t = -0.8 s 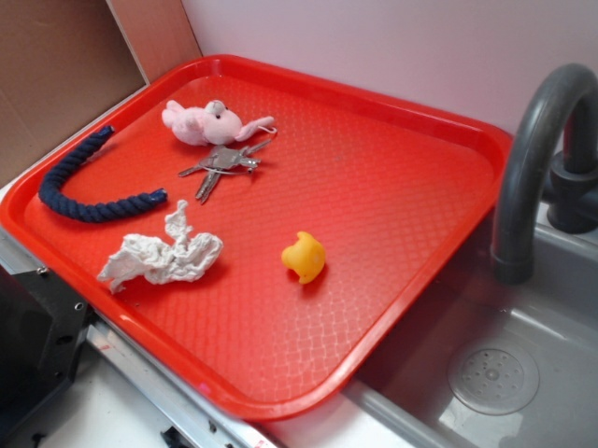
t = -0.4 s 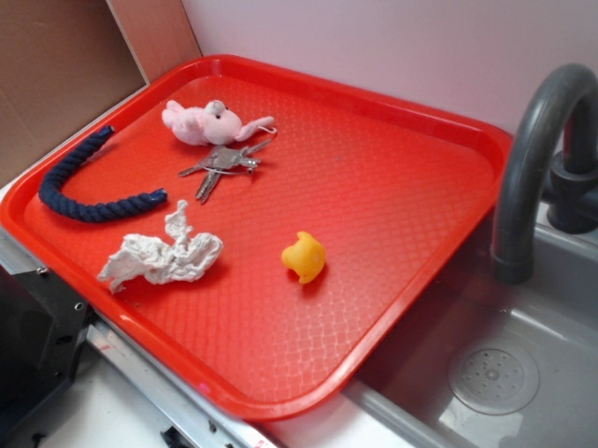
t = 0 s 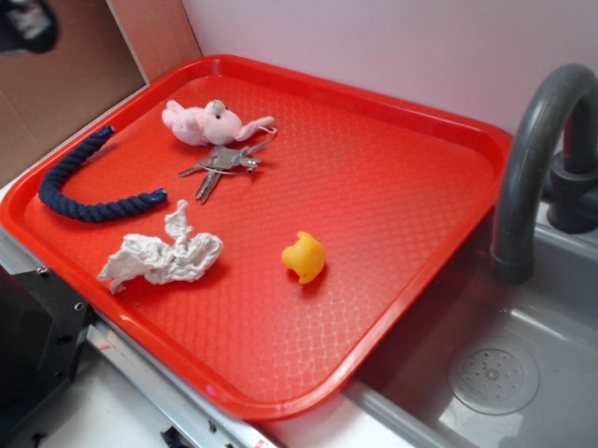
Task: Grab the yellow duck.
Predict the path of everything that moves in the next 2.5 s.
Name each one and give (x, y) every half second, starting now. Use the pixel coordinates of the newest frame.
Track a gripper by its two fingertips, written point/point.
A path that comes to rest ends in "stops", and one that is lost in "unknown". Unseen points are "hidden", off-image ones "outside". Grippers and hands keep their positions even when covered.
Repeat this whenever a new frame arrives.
yellow rubber duck: (304, 258) (304, 258) (304, 258) (305, 258) (311, 259) (323, 260)
robot's right gripper: outside/(45, 31) (123, 101)/(211, 75) (239, 189)/(329, 172) (275, 251)/(362, 243) (293, 268)/(376, 264) (304, 267)/(361, 266)

